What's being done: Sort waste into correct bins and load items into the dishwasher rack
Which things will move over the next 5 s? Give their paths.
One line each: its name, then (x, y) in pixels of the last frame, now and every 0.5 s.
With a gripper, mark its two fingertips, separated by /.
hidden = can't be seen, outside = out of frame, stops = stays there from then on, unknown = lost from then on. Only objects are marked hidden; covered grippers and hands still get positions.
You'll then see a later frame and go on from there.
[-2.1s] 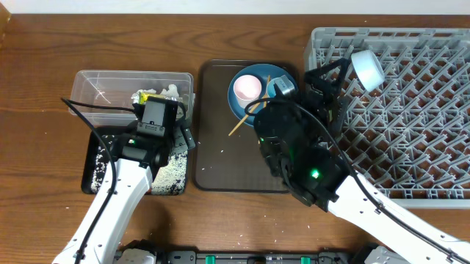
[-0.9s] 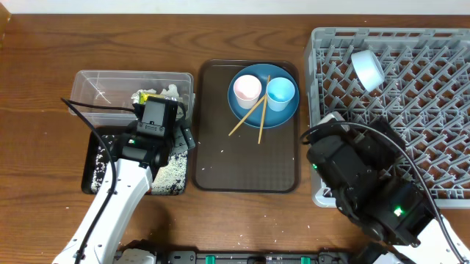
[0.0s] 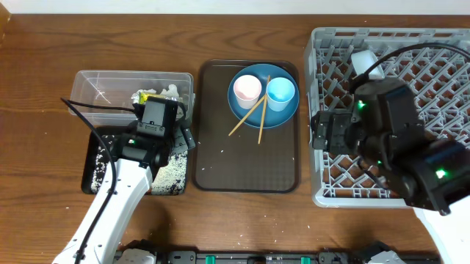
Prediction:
wooden chopstick: (264, 109) (264, 109) (264, 109) (264, 109) (264, 109) (264, 109) (268, 108) (292, 103) (315, 99) (323, 99) (328, 101)
robot's right gripper: (312, 122)/(351, 125) (284, 127)/(293, 128) (270, 126)/(279, 128) (258, 131)/(267, 134) (257, 139)/(261, 140) (260, 141)/(260, 141) (262, 139)/(262, 139) (280, 138)/(280, 138) (322, 140)/(322, 140) (329, 140)/(329, 140) (334, 140)/(334, 140)

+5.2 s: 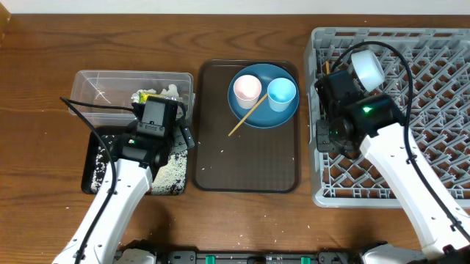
wooden chopstick: (330, 101) (331, 109) (333, 111) hidden (328, 123) hidden (328, 123) stops
robot's right gripper: (336, 141)/(336, 141) (334, 145)/(334, 145) (331, 145)/(342, 145) (328, 149)/(343, 149) (286, 131)/(307, 135) (260, 125)/(279, 134) (241, 117)/(256, 128) (232, 119)/(246, 130) stops

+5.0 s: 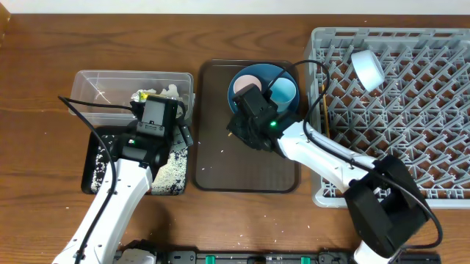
wooden chopstick: (248, 115) (248, 115) (249, 114) (250, 109) (252, 102) (266, 101) (305, 113) (326, 120) (330, 119) (332, 117) (328, 142)
robot's right gripper: (231, 123)/(242, 132) (233, 125)/(242, 132) (235, 128)/(239, 131) (237, 130)/(237, 130) (239, 129)/(239, 129) (261, 137)/(261, 137) (308, 149)/(308, 149) (326, 153)/(326, 153) (333, 150)/(333, 150) (334, 152)/(335, 152) (328, 151)/(342, 151)

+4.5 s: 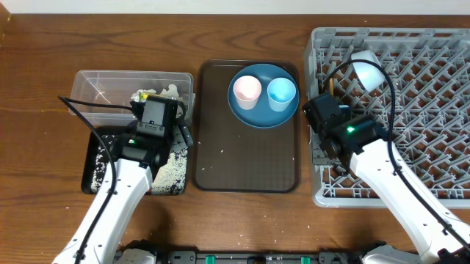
wooden chopstick: (332, 117) (328, 142) stops
pink cup: (248, 92) (248, 92) (248, 92) (248, 92) (248, 92) (248, 92) (248, 92) (248, 92) (246, 95) (245, 99) (243, 104)
light blue cup: (281, 94) (281, 94) (281, 94) (281, 94) (281, 94) (281, 94) (281, 94) (281, 94) (280, 99) (278, 106) (276, 111)
dark blue plate: (263, 96) (263, 96) (263, 96) (263, 96) (263, 96) (263, 96) (263, 96) (263, 96) (263, 100) (262, 105) (260, 111)
robot's left gripper: (147, 144)/(178, 131) (147, 144)/(178, 131) (146, 145)/(178, 132) (161, 147)/(192, 137) (214, 119)/(245, 115) (234, 112)/(262, 105) (224, 125)/(246, 119) (227, 120)/(246, 115) (235, 122)/(245, 119) (231, 131)/(240, 128) (224, 130)/(234, 127)
robot's right gripper: (334, 152)/(335, 152) (328, 151)/(342, 151) (323, 149)/(348, 149) (315, 159)/(346, 158) (326, 165)/(370, 162) stops

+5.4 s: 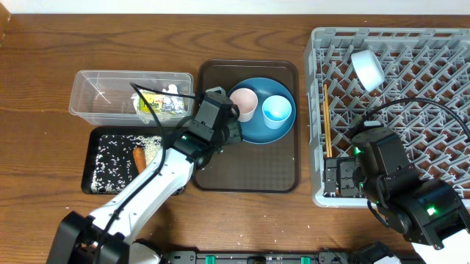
pink cup: (243, 104) (243, 106) (241, 115) (243, 130) (244, 133) (245, 133) (245, 133) (246, 135) (249, 132) (241, 119) (245, 133)
light blue cup: (276, 111) (276, 114) (273, 126) (272, 145) (272, 150) stops
dark blue plate: (260, 111) (260, 113) (258, 123) (258, 139) stops
robot's left gripper: (227, 125)/(236, 123) (226, 136)/(238, 133) (228, 144)/(235, 143) (225, 163)/(233, 161) (218, 154)/(250, 147) (228, 139)/(244, 135) (228, 141)/(241, 137) (231, 140)/(237, 138) (233, 139)/(235, 138) (224, 123)/(224, 122) (226, 135)/(227, 135)

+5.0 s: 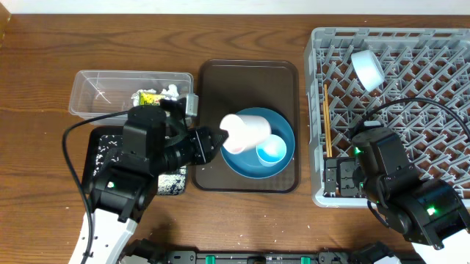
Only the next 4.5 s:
pink cup: (245, 133) (262, 151) (267, 164) (270, 168) (273, 172) (276, 175) (275, 175) (275, 175) (273, 173) (274, 172)
robot's left gripper: (226, 135)/(227, 135) (246, 153)/(247, 153) (250, 161)/(250, 161) (251, 159)/(251, 159) (258, 170)/(259, 170) (260, 168)/(260, 168) (260, 168)/(260, 168) (260, 168)/(260, 168) (260, 168)/(260, 168) (262, 173)/(263, 174)
robot's right gripper: (326, 165)/(370, 162) (318, 144)/(361, 141) (294, 166)/(328, 152) (306, 218)/(333, 183) (296, 208)/(317, 171) (282, 199)/(296, 167) (281, 202)/(291, 172) (281, 203)/(291, 174) (281, 196)/(289, 173) (282, 192)/(291, 169)

